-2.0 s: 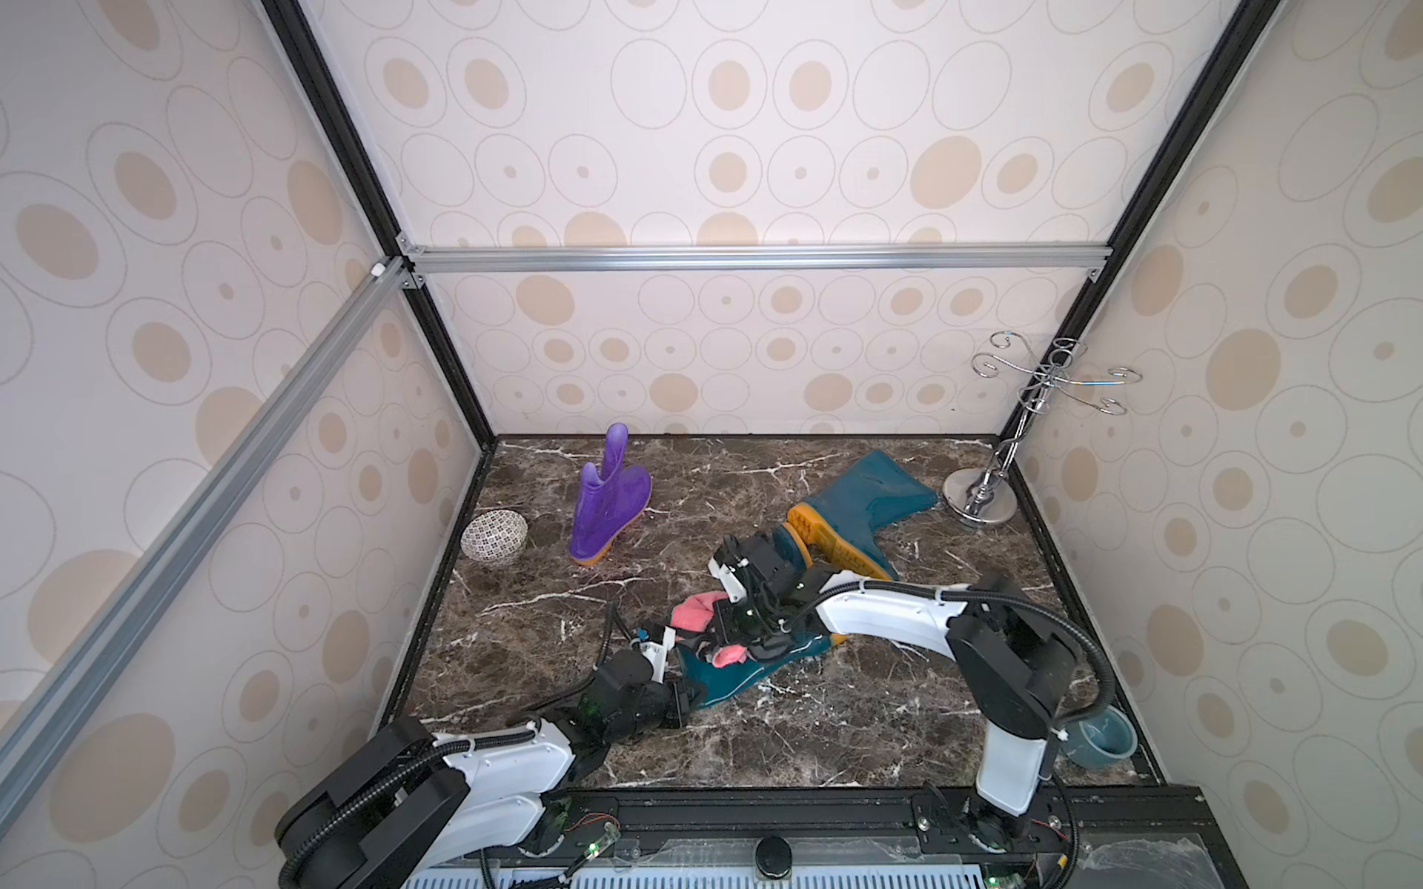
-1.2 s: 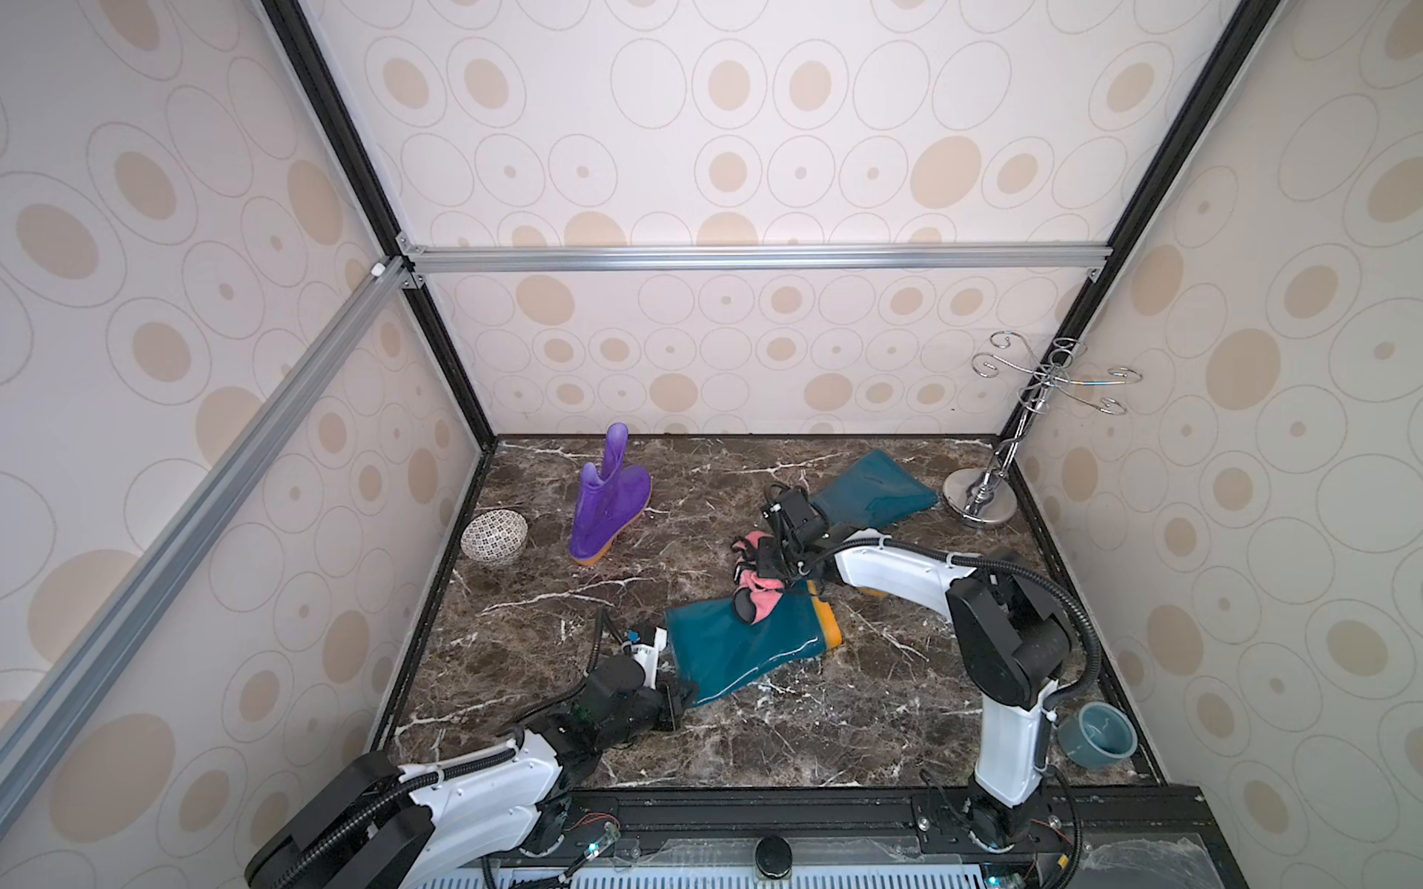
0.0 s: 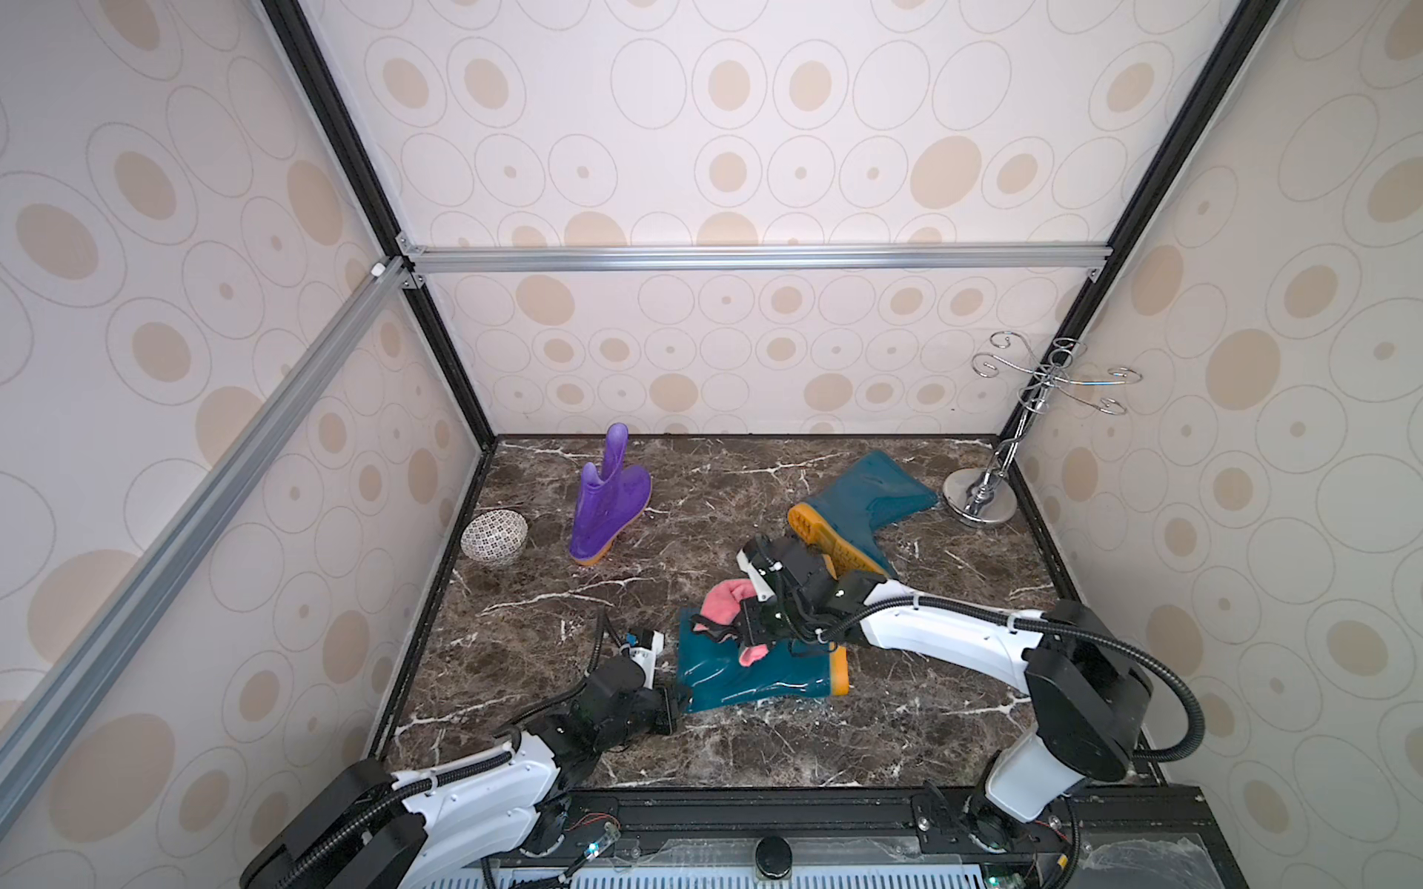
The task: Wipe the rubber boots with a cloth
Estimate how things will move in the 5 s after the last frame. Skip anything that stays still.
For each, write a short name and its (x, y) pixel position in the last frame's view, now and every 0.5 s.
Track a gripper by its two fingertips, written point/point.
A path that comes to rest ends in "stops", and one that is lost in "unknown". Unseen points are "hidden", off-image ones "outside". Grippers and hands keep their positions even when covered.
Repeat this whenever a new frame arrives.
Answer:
pink cloth: (729, 618) (750, 614) (796, 593) (754, 659) (767, 685) (820, 673) (812, 608) (790, 558) (772, 529) (761, 521) (743, 534)
teal rubber boot: (769, 651) (769, 651) (769, 645) (769, 645) (769, 645) (769, 644) (763, 638) (745, 625) stops
right gripper: (729, 625)/(734, 633) (750, 618)/(754, 627) (794, 591)/(798, 600) (752, 662)/(758, 671) (763, 689)/(768, 698) (813, 675)/(818, 684) (806, 607)/(812, 616) (786, 556)/(793, 565) (768, 529)/(774, 538) (756, 521)/(763, 529) (739, 536)/(745, 545)

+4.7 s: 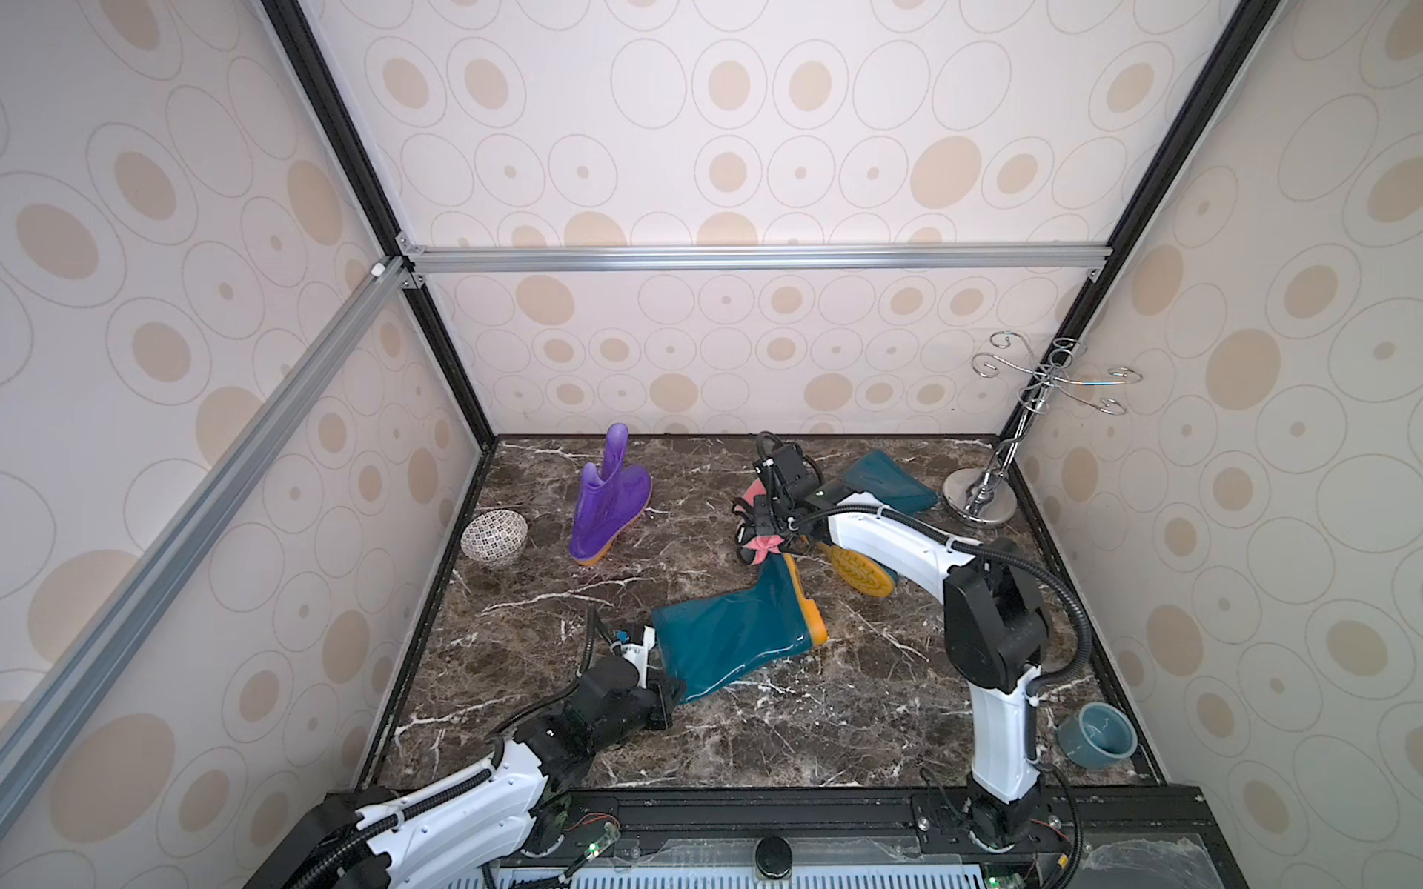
pink cloth: (758, 522) (733, 542) (708, 561) (683, 578) (680, 577) (749, 545) (684, 580) (700, 579) (740, 566) (753, 608) (741, 675)
right gripper: (754, 522)/(760, 531) (729, 545)/(735, 554) (705, 568)/(710, 577) (681, 587)/(686, 596) (681, 586)/(685, 595) (745, 545)/(749, 553) (684, 589)/(689, 597) (700, 587)/(704, 596) (738, 570)/(742, 579) (750, 614)/(755, 623) (739, 686)/(745, 695)

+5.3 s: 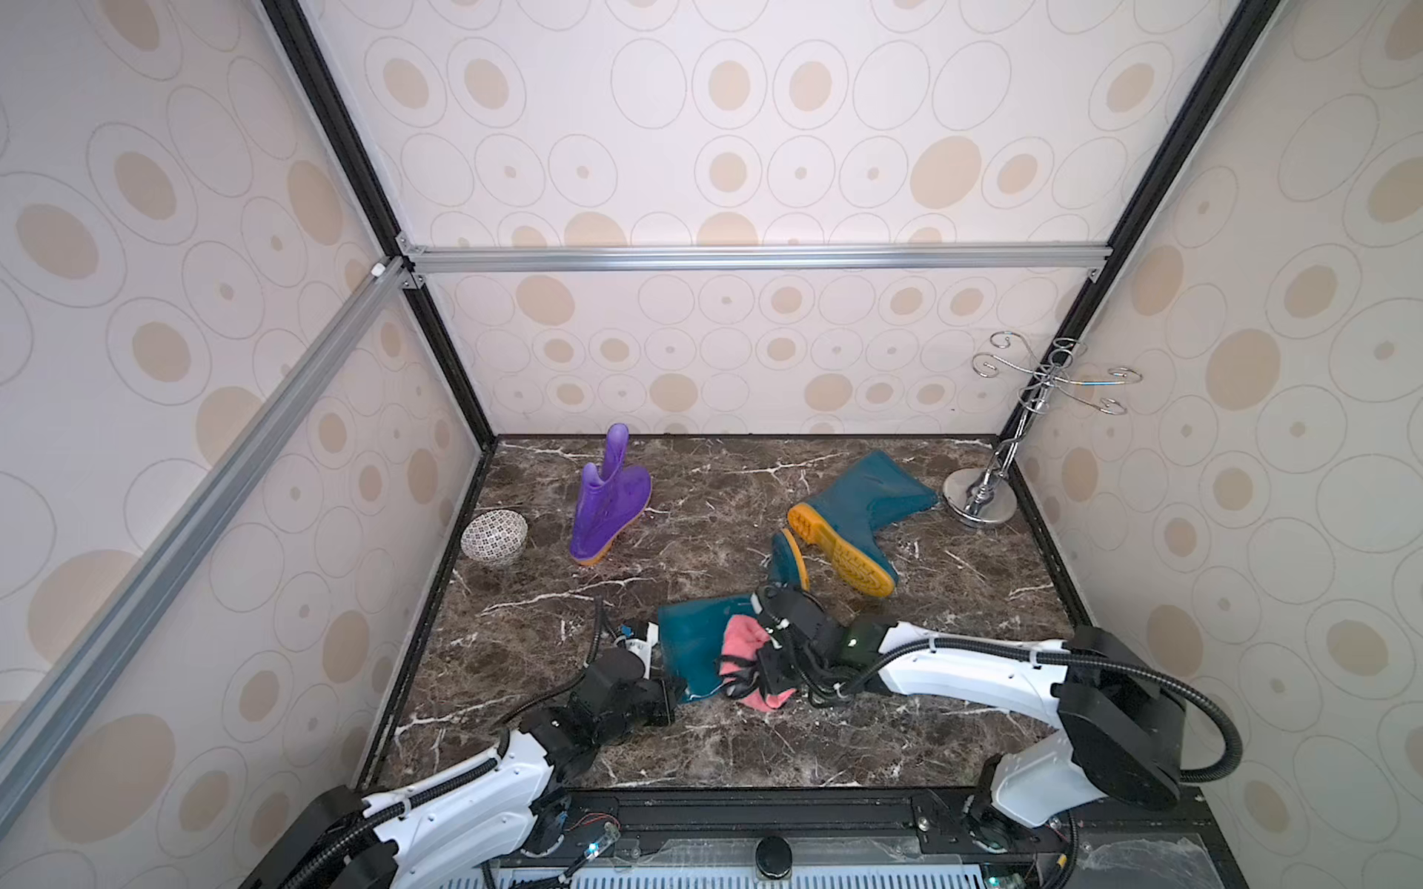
pink cloth: (749, 665) (751, 609) (753, 553) (758, 541) (769, 594) (749, 549) (792, 500) (881, 507) (901, 519) stops
teal rubber boot: (745, 627) (741, 622) (737, 617) (736, 616) (736, 616) (736, 616) (747, 591) (749, 565) (732, 547) (724, 529) (722, 510)
left gripper: (689, 678)/(685, 687) (689, 677)/(685, 686) (689, 676)/(685, 685) (689, 676)/(685, 685) (689, 675)/(685, 684) (689, 669)/(685, 678) (696, 629)/(691, 638) (709, 569)/(705, 578) (720, 518)/(713, 524) (725, 495)/(715, 500) (725, 491)/(715, 495)
right gripper: (747, 671)/(751, 680) (747, 612)/(751, 621) (747, 553)/(751, 562) (752, 540)/(757, 549) (764, 596)/(769, 605) (745, 549)/(749, 558) (785, 511)/(787, 520) (867, 525)/(867, 533) (888, 540)/(888, 549) stops

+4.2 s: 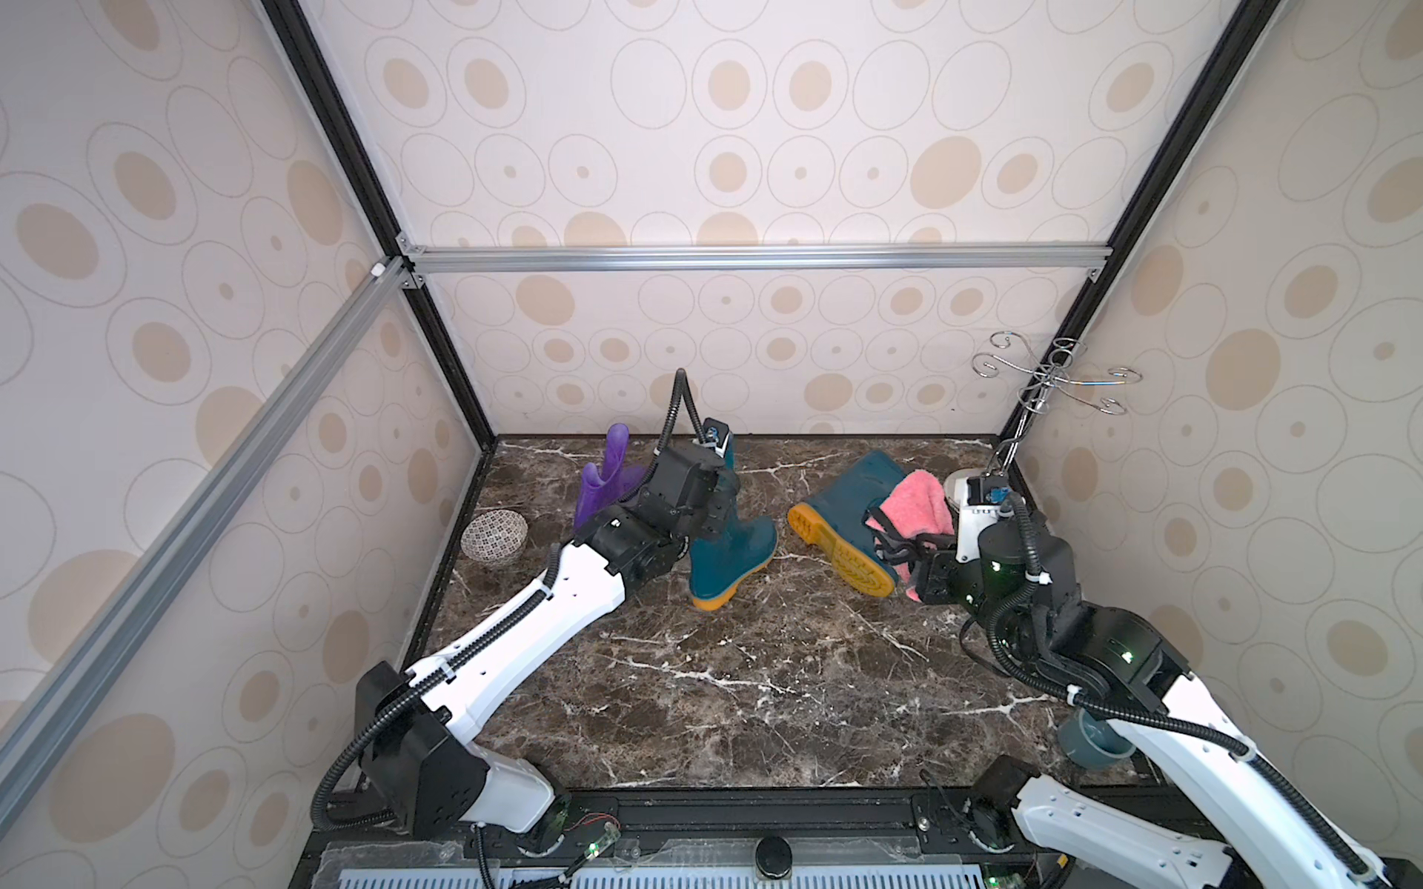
pink cloth: (909, 525) (905, 526) (901, 528) (898, 529) (897, 529) (931, 527) (1018, 522) (1070, 538) (1087, 545) (1068, 553) (1050, 558)
teal rubber boot: (725, 540) (723, 521) (721, 502) stops
left gripper: (725, 498)/(716, 502) (725, 494)/(715, 498) (725, 489)/(714, 494) (728, 485)/(714, 489) (737, 481)/(714, 485) (768, 490)/(741, 499) (832, 520)/(809, 540) (921, 545)/(894, 578) (927, 571)/(892, 589) (913, 580)/(882, 591) (896, 582)/(876, 590)
right gripper: (896, 547)/(896, 556) (893, 548)/(893, 557) (889, 550)/(889, 559) (887, 551)/(887, 560) (886, 551)/(886, 560) (918, 551)/(917, 559) (1001, 549)/(998, 558) (1049, 571)/(1047, 580) (1063, 576)/(1061, 585) (1045, 581)/(1043, 589) (1030, 585)/(1028, 594)

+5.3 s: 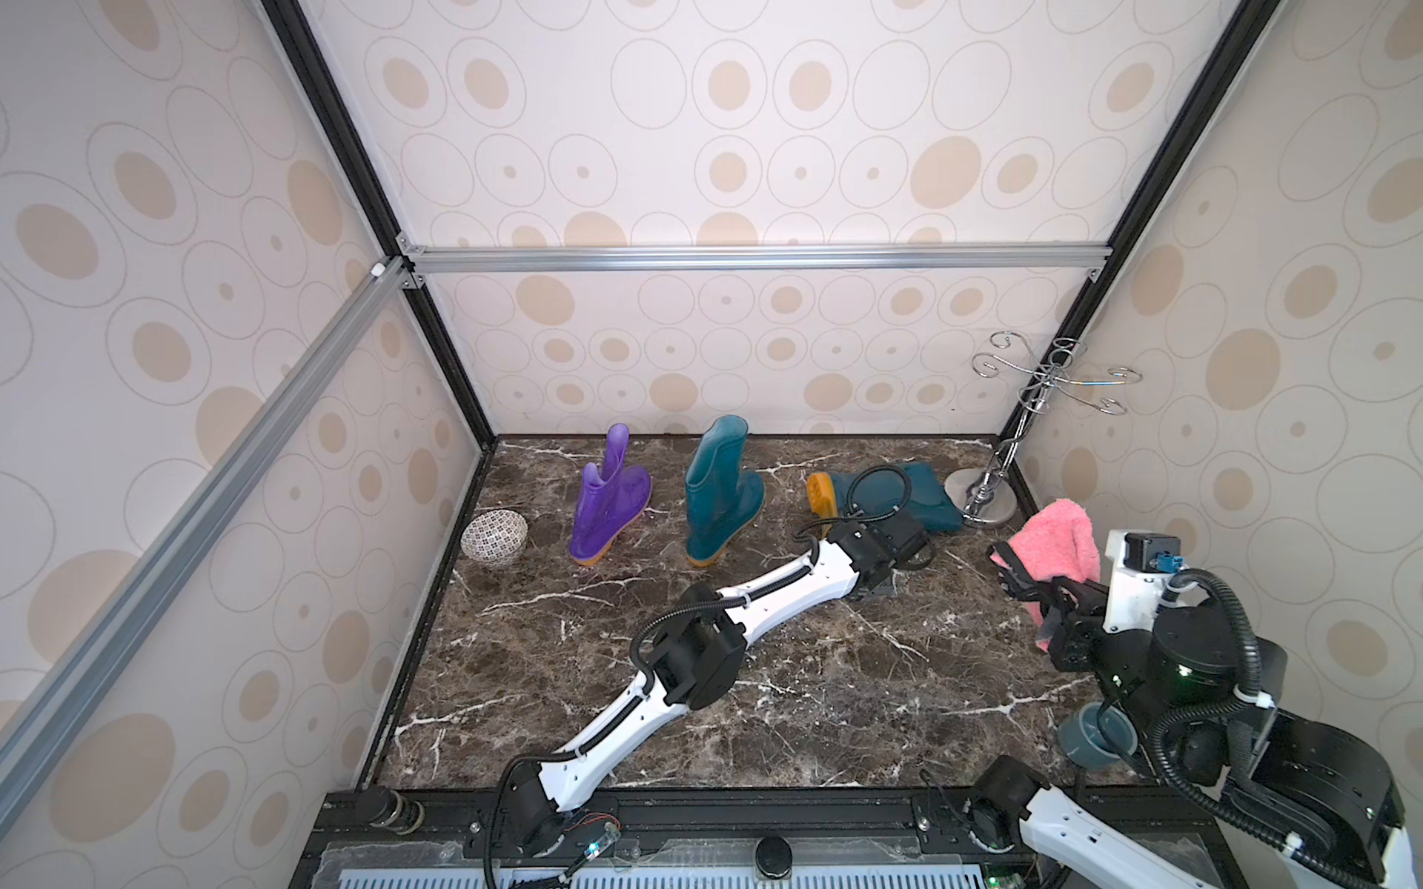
pink cloth: (1047, 558) (1045, 558) (993, 565) (897, 592) (810, 598) (846, 623) (901, 654) (867, 633) (875, 630) (858, 627) (825, 623)
teal rubber boot: (874, 509) (874, 520) (863, 585) (855, 620) (850, 635) (849, 636) (847, 634) stops
left gripper: (887, 582)/(869, 589) (865, 584)/(847, 591) (828, 649)/(809, 655) (813, 675)/(792, 685) (795, 680)/(773, 689) stops
right gripper: (1027, 587)/(1025, 596) (1025, 587)/(1023, 596) (979, 590)/(978, 599) (887, 607)/(889, 616) (810, 605)/(812, 614) (846, 625)/(851, 634) (897, 650)/(902, 658) (862, 635)/(867, 644) (872, 631)/(877, 640) (857, 630)/(861, 638) (824, 631)/(827, 639)

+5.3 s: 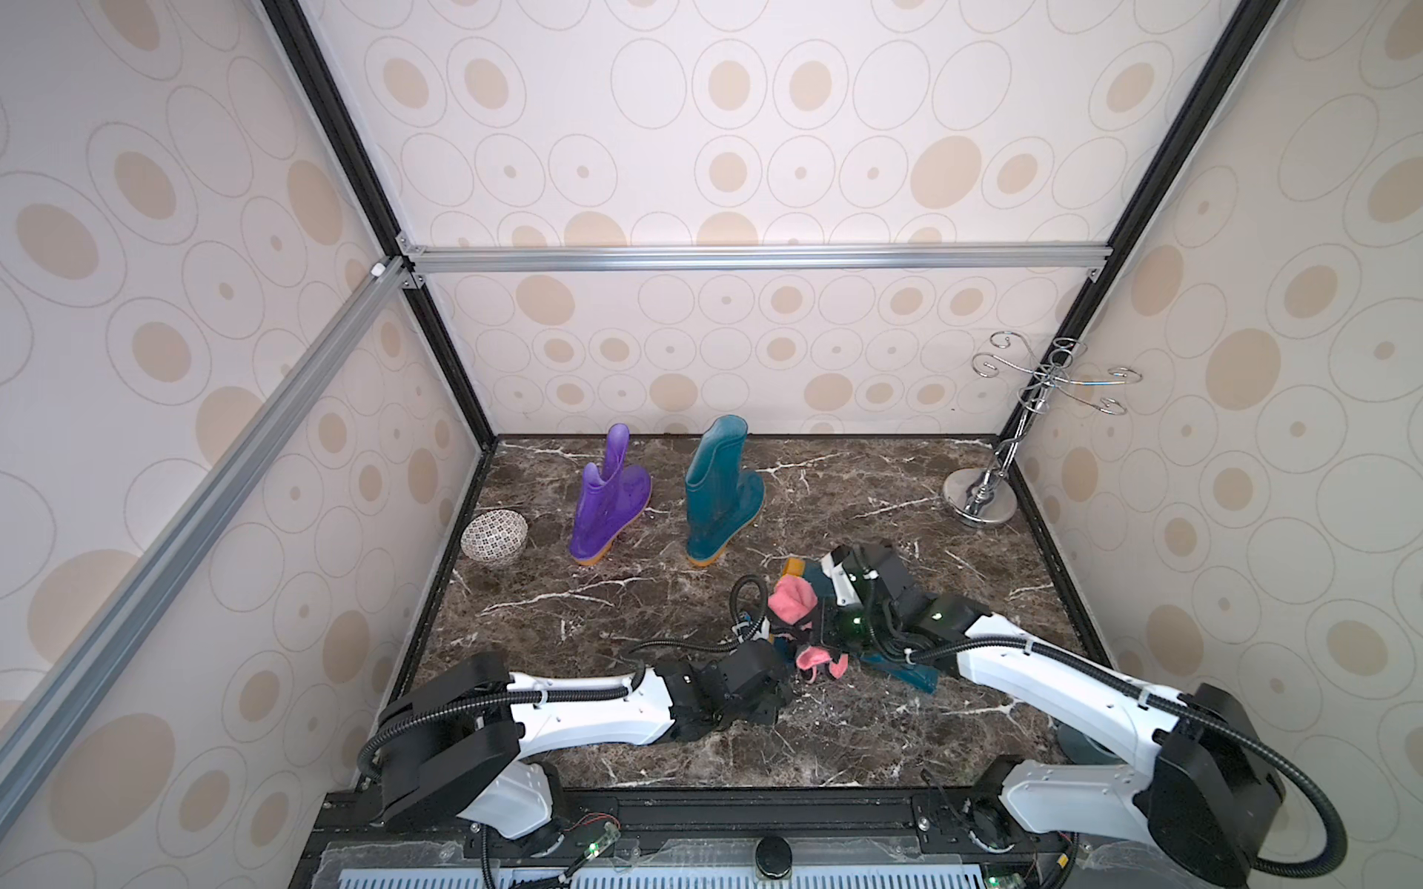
pink cloth: (803, 620) (786, 624) (809, 596) (881, 624) (923, 647) (877, 639) (816, 609) (878, 644) (899, 653) (855, 656) (823, 667)
left gripper: (789, 678)/(767, 687) (788, 676)/(766, 685) (787, 676)/(765, 685) (787, 677)/(765, 686) (787, 678)/(765, 687) (787, 678)/(765, 687) (788, 678)/(766, 687) (805, 675)/(780, 694) (814, 645)/(790, 672) (812, 616)/(792, 645) (809, 616)/(789, 642)
right gripper: (803, 631)/(805, 640) (786, 633)/(788, 642) (809, 591)/(814, 600) (876, 617)/(883, 623) (913, 638)/(921, 644) (868, 636)/(874, 644) (815, 615)/(817, 624) (868, 640)/(873, 649) (887, 649)/(893, 658) (849, 659)/(853, 668) (821, 673)/(823, 682)

